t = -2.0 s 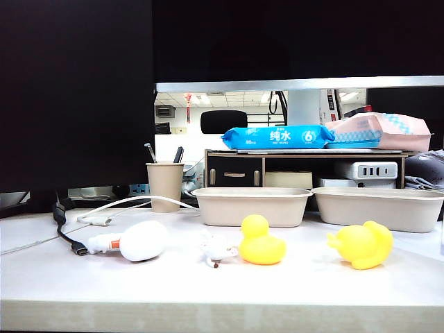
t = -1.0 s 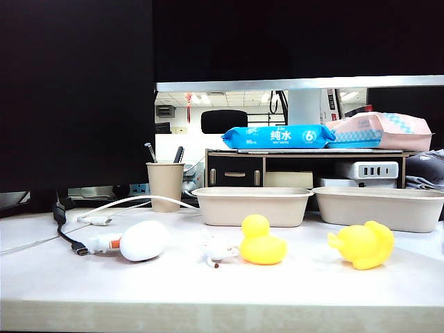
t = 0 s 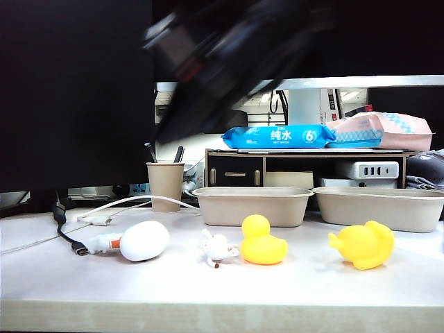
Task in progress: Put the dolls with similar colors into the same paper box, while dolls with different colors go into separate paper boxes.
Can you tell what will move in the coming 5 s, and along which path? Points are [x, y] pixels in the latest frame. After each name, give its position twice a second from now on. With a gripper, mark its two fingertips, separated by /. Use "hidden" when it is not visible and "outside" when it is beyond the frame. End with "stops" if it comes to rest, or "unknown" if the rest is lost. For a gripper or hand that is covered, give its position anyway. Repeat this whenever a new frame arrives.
white goose toy with orange collar: [132, 242] [132, 242] [132, 242] [133, 242] [136, 240] [141, 194] [201, 166] [296, 158] [356, 165] [362, 175] [364, 191]
robot's left gripper: outside outside outside outside outside outside [5, 206]/[5, 206] [38, 211]/[38, 211] [38, 124]/[38, 124] [33, 127]/[33, 127] [33, 127]/[33, 127]
robot's right gripper: [152, 149]/[155, 150] [99, 199]/[149, 195] [96, 237]/[144, 223] [99, 263]/[145, 245] [113, 259]/[143, 246] [113, 215]/[143, 205] [189, 175]/[213, 162] [289, 176]/[313, 165] [344, 180]/[371, 170] [346, 186]/[372, 175] [342, 188]/[377, 175]

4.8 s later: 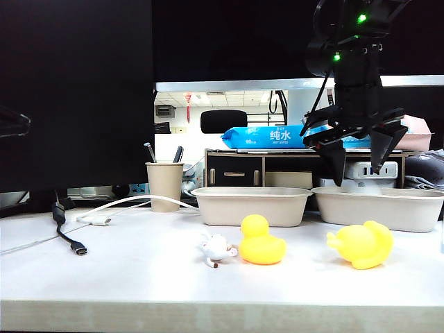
yellow rubber duck: [262, 242] [262, 242] [262, 242] [262, 242] [262, 242] [262, 242] [262, 242] [262, 242] [262, 242] [262, 240] [238, 187]
robot's left gripper: [33, 127]/[33, 127] [37, 172]/[37, 172] [33, 229]/[33, 229] [31, 237]/[31, 237] [21, 251]/[21, 251] [21, 251]/[21, 251] [21, 251]/[21, 251] [21, 251]/[21, 251] [21, 251]/[21, 251] [23, 242]/[23, 242] [17, 189]/[17, 189]
robot's right gripper: [341, 187]/[377, 174] [323, 192]/[356, 187] [266, 200]/[303, 203] [246, 206]/[284, 208] [258, 235]/[306, 232] [233, 243]/[283, 238] [231, 263]/[281, 255] [249, 263]/[275, 257] [254, 261]/[275, 256] [258, 258]/[273, 254] [235, 191]/[249, 190]

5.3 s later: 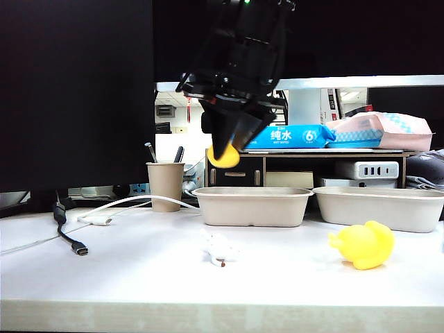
yellow rubber duck: [223, 153] [219, 170] [219, 185] [216, 200] stops
robot's left gripper: outside outside outside outside [10, 223]/[10, 223] [10, 223]/[10, 223] [21, 225]/[21, 225] [22, 225]/[22, 225] [22, 225]/[22, 225] [22, 223]/[22, 223] [23, 215]/[23, 215]
robot's right gripper: [218, 161]/[232, 161] [213, 177]/[226, 175] [211, 180]/[236, 176] [220, 160]/[250, 157] [206, 201]/[245, 203] [180, 213]/[224, 208] [198, 248]/[246, 239] [193, 249]/[239, 240] [201, 262]/[248, 252] [204, 262]/[236, 255] [209, 258]/[224, 255]

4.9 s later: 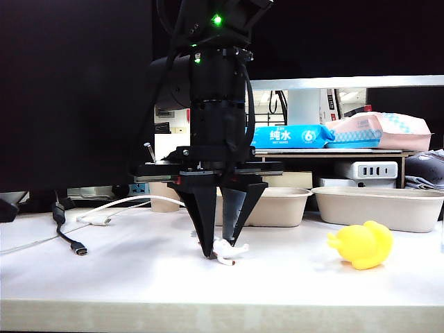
small white cat figurine: [222, 248] [241, 233] [313, 168] [366, 158] [378, 164] hidden hidden hidden hidden hidden hidden
robot's left gripper: [23, 216]/[23, 216] [25, 178]/[25, 178] [50, 157]/[50, 157] [41, 157]/[41, 157] [29, 131]/[29, 131] [30, 141]/[30, 141] [26, 235]/[26, 235] [24, 244]/[24, 244] [26, 236]/[26, 236] [27, 232]/[27, 232] [27, 232]/[27, 232]
robot's right gripper: [209, 258]/[225, 256] [225, 241]/[238, 239] [300, 170]/[311, 169] [360, 163]/[371, 162] [372, 168]/[383, 167] [364, 178]/[388, 177] [339, 178]/[371, 187] [283, 190]/[333, 203] [312, 211]/[369, 202] [337, 255]/[397, 234] [340, 258]/[399, 238]

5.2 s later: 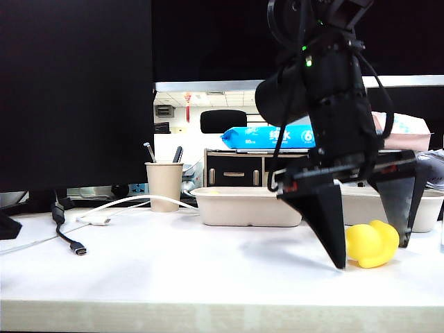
yellow rubber duck with head tuft: [369, 244] [369, 244] [366, 244] [362, 243] [311, 194] [259, 159] [240, 172] [251, 195] [257, 197] [262, 198] [262, 198]
robot's left gripper: [27, 232]/[27, 232] [27, 232]/[27, 232] [27, 232]/[27, 232] [27, 232]/[27, 232] [27, 224]/[27, 224] outside outside outside outside outside outside
robot's right gripper: [345, 271]/[404, 250] [337, 273]/[397, 253] [344, 269]/[385, 255] [354, 266]/[382, 256] [310, 220]/[337, 214] [239, 154]/[261, 155] [227, 184]/[248, 184] [228, 188]/[264, 187] [255, 115]/[256, 115] outside outside

